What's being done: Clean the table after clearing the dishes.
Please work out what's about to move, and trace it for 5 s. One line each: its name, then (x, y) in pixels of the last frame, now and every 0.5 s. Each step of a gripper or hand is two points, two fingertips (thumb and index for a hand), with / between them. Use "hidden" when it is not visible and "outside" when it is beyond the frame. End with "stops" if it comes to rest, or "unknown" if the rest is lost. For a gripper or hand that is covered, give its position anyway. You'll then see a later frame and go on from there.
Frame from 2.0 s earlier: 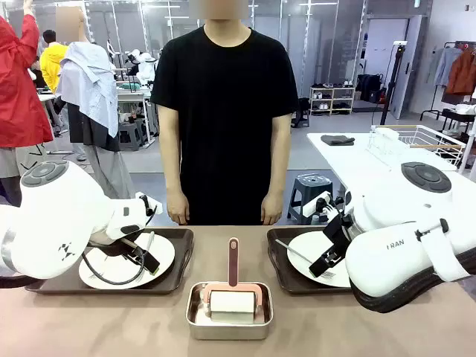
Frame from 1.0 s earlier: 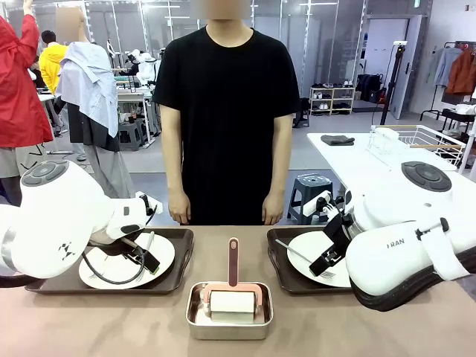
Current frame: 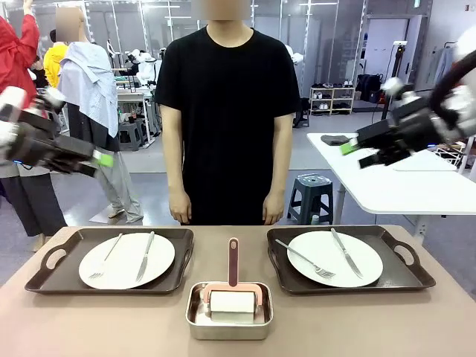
dark brown tray: (115, 261) (115, 261) (115, 261) (115, 261) (115, 261) (115, 261) (115, 261) (164, 241) (225, 215) (320, 177) (348, 164)
white plate: (127, 260) (127, 260) (127, 260) (127, 260) (127, 260) (127, 260) (127, 260) (174, 238) (232, 210) (321, 174) (341, 162)
metal fork: (106, 258) (106, 258) (106, 258) (106, 258) (106, 258) (106, 258) (106, 258) (154, 238) (213, 213) (311, 178) (337, 166)
metal table knife: (145, 257) (145, 257) (145, 257) (145, 257) (145, 257) (145, 257) (145, 257) (187, 235) (240, 207) (321, 171) (338, 160)
hand on the left: (190, 218)/(187, 222) (190, 218)/(187, 222) (190, 218)/(187, 222) (194, 218)/(189, 222) (174, 219)/(170, 223) (95, 222)/(84, 228) (71, 238)/(60, 240) (112, 232)/(101, 235) (165, 221)/(154, 225) (295, 187)/(290, 197) (356, 177)/(352, 187)
hand on the right: (263, 219)/(267, 225) (263, 219)/(267, 225) (264, 219)/(268, 225) (262, 220)/(266, 225) (248, 217)/(249, 223) (211, 226)/(213, 237) (191, 237)/(197, 244) (217, 219)/(224, 223) (252, 193)/(261, 196) (304, 162)/(312, 160) outside
robot's left gripper: (109, 163)/(96, 172) (16, 151)/(10, 172) outside outside outside outside outside outside outside (24, 154)/(7, 173) (143, 166)/(126, 170)
robot's right gripper: (359, 165)/(343, 151) (470, 183)/(458, 155) outside stops

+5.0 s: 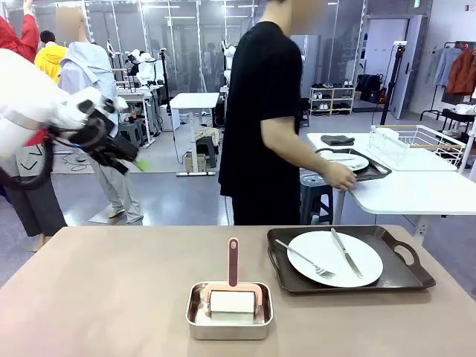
dark brown tray: (348, 164) (344, 164) (351, 157) (357, 158) stops
white plate: (341, 162) (341, 161) (349, 154) (353, 155) stops
metal fork: (337, 166) hidden (346, 157) (350, 157) (350, 157) (350, 157) (351, 155) (353, 145) (357, 113) (358, 110) (363, 109)
metal table knife: (338, 160) hidden (345, 152) stops
dark gray cloth: (338, 140) (338, 140) (338, 140) (338, 140) (338, 140) hidden hidden hidden (358, 116) (353, 115) (349, 115)
hand on the left: (356, 177)/(352, 187) (364, 173)/(360, 180) (361, 161)/(356, 170) (361, 161)/(356, 170) (361, 157)/(356, 163) (359, 154)/(355, 159) (360, 152)/(353, 157) (360, 142)/(354, 147) (355, 113)/(353, 120) (349, 112)/(347, 120) (351, 109)/(351, 117)
robot's left gripper: (143, 166)/(126, 170) (178, 199)/(164, 198) (173, 197)/(159, 196) (195, 212)/(184, 208) (225, 229)/(221, 225) (237, 237)/(236, 233) (235, 248)/(236, 242) (232, 259)/(233, 251) (235, 263)/(236, 254) (234, 268)/(235, 261) (234, 268)/(235, 266)

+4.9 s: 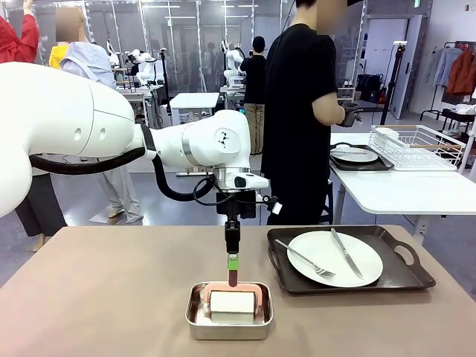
pink lint roller: (233, 287) (233, 289) (230, 253) (204, 249) (179, 245) (165, 239) (165, 242) (168, 247) (169, 257) (159, 263) (144, 266)
metal fork: (358, 109) (382, 106) (388, 132) stops
metal table knife: (349, 152) (349, 152) (349, 152) (348, 148) (346, 144) (346, 131) (346, 119) (347, 112) (349, 107) (361, 112) (381, 125)
dark gray cloth: (349, 115) hidden (332, 123) hidden hidden (339, 128) (347, 119) (350, 119) (349, 112) (345, 114) (339, 128)
hand on the left: (344, 110)/(343, 118) (381, 106)/(382, 112) (392, 129)/(390, 135) (373, 133)/(371, 139) (355, 137)/(352, 143) (348, 127)/(345, 132) (344, 118)/(343, 124) (346, 114)/(344, 121) (346, 113)/(345, 120) (358, 117)/(357, 124) (382, 125)/(380, 131)
robot's left gripper: (234, 269)/(235, 265) (234, 268)/(234, 266) (230, 238)/(229, 236) (153, 174)/(148, 173) (158, 224)/(152, 226) (157, 221)/(151, 223) (157, 223)/(151, 225) (156, 232)/(150, 235) (162, 244)/(158, 249) (142, 254)/(138, 258) (127, 255)/(124, 260)

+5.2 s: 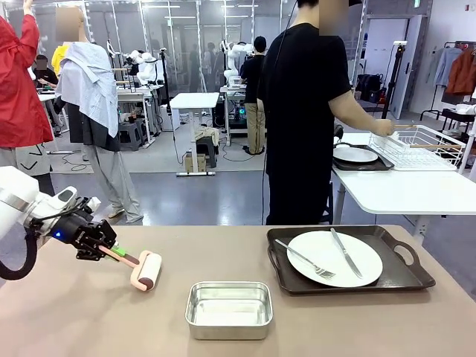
pink lint roller: (138, 267) (112, 266) (85, 267) (62, 264) (53, 243) (52, 234) (53, 232) (61, 230) (126, 224) (185, 239) (218, 268)
white plate: (354, 155) (353, 152) (348, 143) (349, 134) (349, 132) (352, 132) (354, 128) (370, 119) (414, 110) (437, 116) (435, 132)
dark gray cloth: (336, 133) hidden hidden (355, 124) (354, 121) (348, 123) (356, 119) (355, 126) (345, 132) hidden hidden
hand on the left: (391, 129)/(389, 135) (367, 154)/(362, 162) (358, 148)/(351, 155) (350, 132)/(344, 139) (350, 130)/(344, 138) (353, 129)/(347, 137) (353, 126)/(347, 136) (374, 116)/(371, 125) (418, 106)/(416, 116) (442, 110)/(440, 120) (448, 120)/(448, 130)
robot's left gripper: (122, 255)/(119, 259) (98, 253)/(94, 257) (73, 251)/(67, 254) (49, 251)/(41, 253) (42, 234)/(34, 235) (45, 212)/(37, 214) (46, 216)/(38, 218) (46, 216)/(38, 217) (129, 205)/(124, 203) (200, 218)/(198, 214) (226, 251)/(226, 246)

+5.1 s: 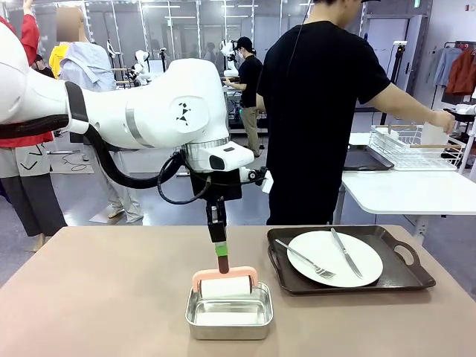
pink lint roller: (225, 274) (225, 274) (222, 283) (223, 289) stops
hand on the left: (449, 122)/(449, 132) (402, 152)/(395, 161) (350, 167)/(344, 175) (328, 181)/(320, 185) (322, 181)/(313, 185) (313, 183)/(303, 187) (297, 183)/(290, 187) (237, 191)/(232, 196) (175, 196)/(172, 202) (203, 204)/(199, 208) (215, 216)/(210, 220)
hand on the right: outside outside (333, 132)/(340, 130) (331, 138)/(338, 135) outside outside (306, 170)/(308, 173) (288, 182)/(291, 186) (264, 198)/(267, 203) (266, 211)/(269, 217) (290, 221)/(295, 225)
robot's left gripper: (225, 253)/(225, 248) (225, 253)/(225, 249) (223, 262)/(223, 258) (225, 274)/(225, 270) (225, 272)/(225, 266) (223, 274)/(224, 259) (224, 270)/(225, 252) (224, 270)/(225, 252) (221, 255)/(219, 238) (154, 147)/(138, 147) (19, 128)/outside

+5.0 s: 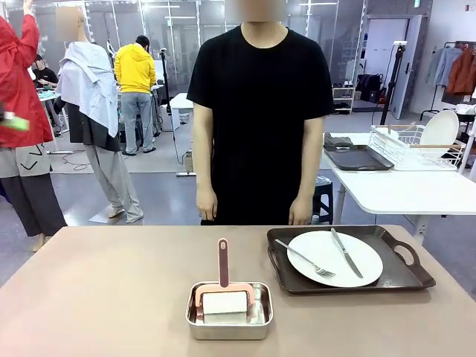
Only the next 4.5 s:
dark brown tray: (347, 260) (347, 260) (347, 260) (347, 260) (347, 260) (333, 255) (312, 239) (312, 200) (331, 164) (342, 152)
white plate: (335, 259) (335, 259) (335, 259) (335, 259) (335, 259) (324, 254) (309, 237) (312, 198) (331, 163) (340, 151)
metal fork: (307, 260) (307, 260) (307, 260) (307, 260) (307, 260) (298, 257) (293, 249) (316, 211) (341, 168) (347, 155)
metal table knife: (347, 254) (347, 254) (347, 254) (347, 254) (347, 254) (335, 247) (313, 228) (312, 194) (327, 161) (337, 150)
hand on the left: (215, 216)/(210, 220) (206, 221)/(201, 225) (196, 222)/(190, 227) (216, 226)/(210, 233) (266, 237)/(263, 248) (263, 239)/(257, 249) (249, 230)/(245, 241) (270, 207)/(269, 215) (316, 176)/(309, 182) (335, 159)/(330, 167)
hand on the right: (290, 221)/(295, 225) (288, 222)/(292, 226) (274, 222)/(279, 227) (307, 224)/(314, 229) (385, 227)/(396, 234) (369, 232)/(379, 231) (332, 205)/(340, 203) (309, 177)/(315, 175) (307, 153)/(311, 153) (309, 144)/(312, 144)
robot's left gripper: (19, 128)/outside outside stops
robot's right gripper: outside outside outside outside outside outside outside outside outside (414, 152)/(392, 134)

